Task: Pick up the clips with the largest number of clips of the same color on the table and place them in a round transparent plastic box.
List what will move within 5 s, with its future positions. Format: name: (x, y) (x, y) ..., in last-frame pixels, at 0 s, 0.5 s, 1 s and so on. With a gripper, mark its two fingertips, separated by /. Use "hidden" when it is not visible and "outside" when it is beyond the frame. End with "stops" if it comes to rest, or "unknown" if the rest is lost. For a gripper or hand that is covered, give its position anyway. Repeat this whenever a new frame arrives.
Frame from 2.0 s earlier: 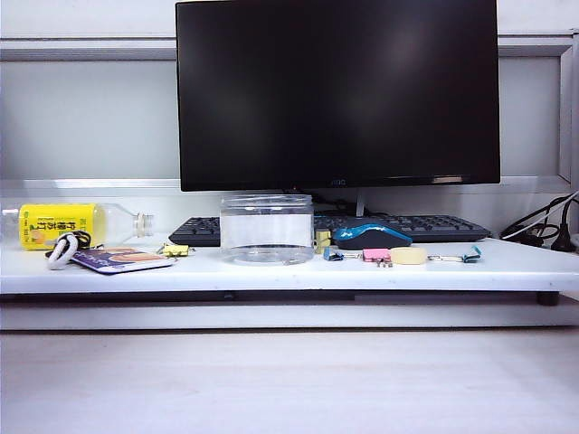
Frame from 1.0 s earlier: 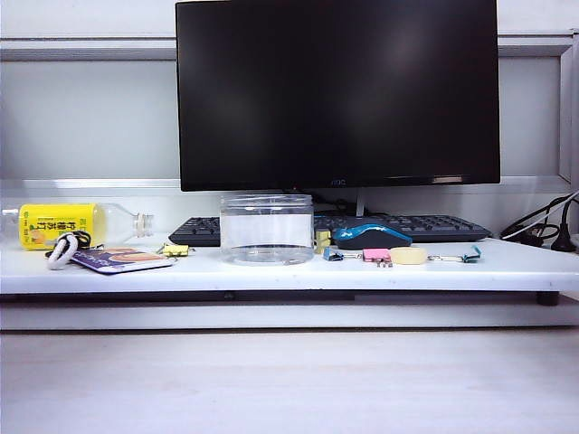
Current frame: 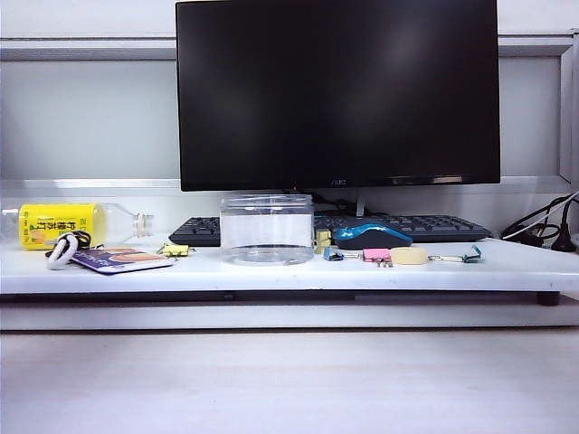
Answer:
yellow binder clip: (323, 241) (323, 241) (323, 241) (323, 241) (323, 241) (323, 241) (323, 241) (323, 241) (323, 241) (323, 241) (337, 247)
robot's left gripper: outside outside outside (17, 55)/(17, 25) outside (179, 36)/(190, 17) (222, 84)/(234, 80) (255, 65)/(266, 58) (262, 77)/(272, 69) stops
robot's right gripper: outside (536, 16)/(558, 35) (414, 95)/(430, 98) (380, 155)/(392, 155) (362, 150)/(374, 152) (349, 149)/(359, 148) (337, 178)/(346, 176) (315, 199)/(325, 196) (311, 214)/(323, 209) (309, 228)/(322, 222) (308, 246)/(321, 240)

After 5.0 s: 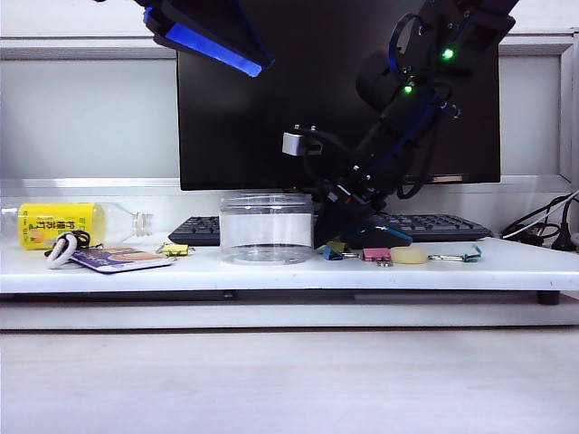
yellow binder clip: (337, 247) (342, 247) (343, 245) (341, 246) (341, 246) (343, 245) (343, 244) (337, 180) (271, 159) (255, 213) (261, 247)
robot's left gripper: (265, 73)/(275, 65) (264, 73)/(275, 66) (264, 73)/(275, 66) (257, 84)/(267, 75) (256, 85)/(267, 76) (256, 85)/(267, 76) (256, 85)/(267, 76) (206, 110)/(218, 111) (143, 134)/(156, 134) (143, 135)/(157, 134) (152, 151)/(167, 150)
robot's right gripper: (308, 246)/(321, 240) (315, 248)/(324, 244) (318, 204)/(328, 201) (331, 216)/(344, 213) (329, 229)/(342, 226) (326, 237)/(332, 236) (326, 238)/(327, 238) (326, 174)/(327, 174) (252, 145)/(252, 145) (247, 169)/(248, 169) (244, 169)/(255, 170)

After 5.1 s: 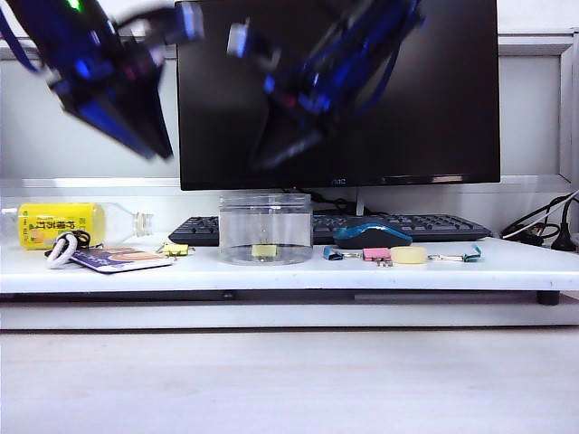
yellow binder clip: (170, 249) (170, 249) (170, 249) (170, 249) (170, 249) (170, 249) (170, 249) (170, 249) (170, 249) (170, 245) (169, 233)
robot's left gripper: (158, 164)/(173, 164) (134, 197)/(147, 199) (148, 218)/(159, 219) (155, 224)/(165, 230) (155, 231)/(163, 236) (159, 242)/(166, 247) (161, 245)/(168, 250) (164, 240)/(171, 246) (166, 246)/(171, 255) (169, 250)/(173, 257) (168, 237)/(174, 241)
robot's right gripper: (247, 158)/(258, 160) (271, 57)/(282, 61) (229, 23)/(240, 34) (208, 12)/(220, 25) (209, 13)/(221, 26) (210, 14)/(221, 26) (214, 19)/(225, 30) (214, 20)/(225, 30) (217, 24)/(228, 35) (218, 26)/(229, 38) (241, 49)/(252, 57)

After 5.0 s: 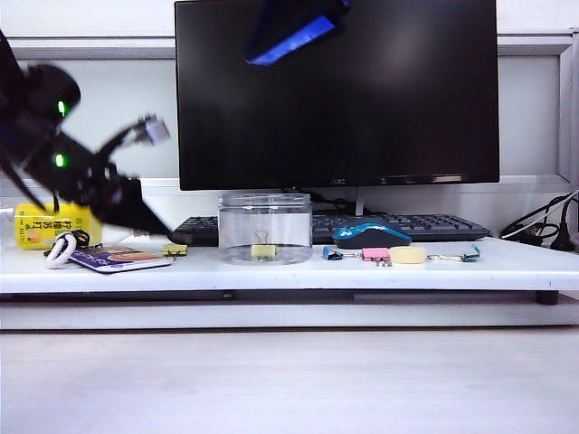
yellow binder clip: (169, 235) (193, 169) (245, 172) (240, 234) (242, 252) stops
robot's left gripper: (168, 239)/(174, 244) (190, 162)/(195, 159) (246, 168)/(254, 171) (246, 180)/(255, 184) (211, 159)/(223, 164) (132, 209)/(182, 208) (140, 233)/(195, 224) (154, 252)/(197, 249) (156, 256)/(199, 254) (163, 257)/(205, 253) (169, 259)/(203, 256)
robot's right gripper: (239, 48)/(250, 55) (301, 72)/(310, 77) (302, 70)/(311, 76) (299, 68)/(308, 76) (298, 68)/(307, 76) (294, 73)/(302, 82) (288, 70)/(297, 81) (282, 65)/(291, 77) stops

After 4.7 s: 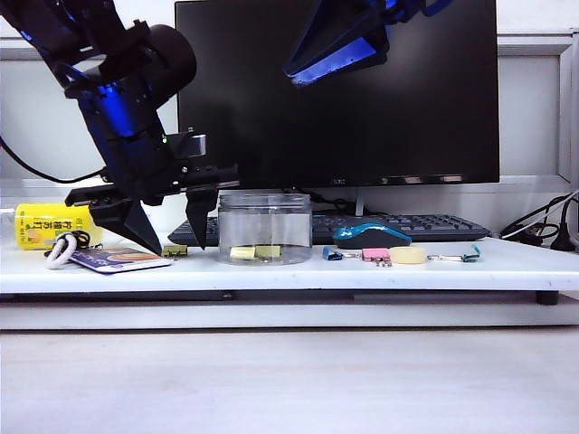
yellow binder clip: (175, 250) (177, 251) (177, 251) (182, 251) (185, 251) (185, 251) (184, 251) (181, 251) (179, 236) (185, 171) (220, 123)
robot's left gripper: (165, 259)/(207, 255) (173, 259)/(200, 256) (173, 259)/(200, 257) (180, 241)/(190, 240) (164, 247)/(198, 244) (174, 260)/(211, 258) (178, 260)/(204, 259) (179, 259)/(195, 259) (177, 257)/(193, 257) (172, 179)/(188, 179) (224, 123)/(237, 118)
robot's right gripper: (282, 65)/(290, 77) (282, 65)/(290, 77) (282, 65)/(291, 77) (283, 66)/(291, 78) (283, 66)/(292, 78) (283, 66)/(292, 78) (284, 67)/(292, 79) (284, 67)/(293, 79) (284, 67)/(293, 79) (304, 89)/(312, 96) (314, 99)/(323, 104)

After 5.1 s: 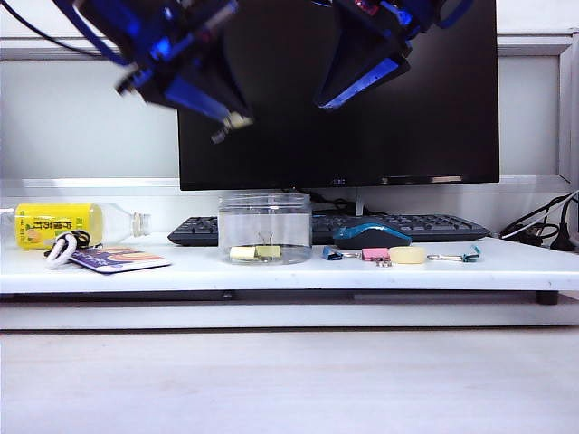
yellow binder clip: (234, 123) (250, 150) (263, 183) (277, 218) (291, 252) stops
robot's left gripper: (241, 124)/(253, 119) (258, 172)/(270, 168) (268, 184)/(279, 180) (266, 183)/(285, 177) (229, 84)/(259, 73) outside outside outside outside outside outside
robot's right gripper: (314, 98)/(322, 103) (314, 98)/(322, 104) (311, 96)/(320, 102) (310, 95)/(319, 101) (317, 84)/(325, 90) outside outside outside outside outside (558, 108)/(558, 108)

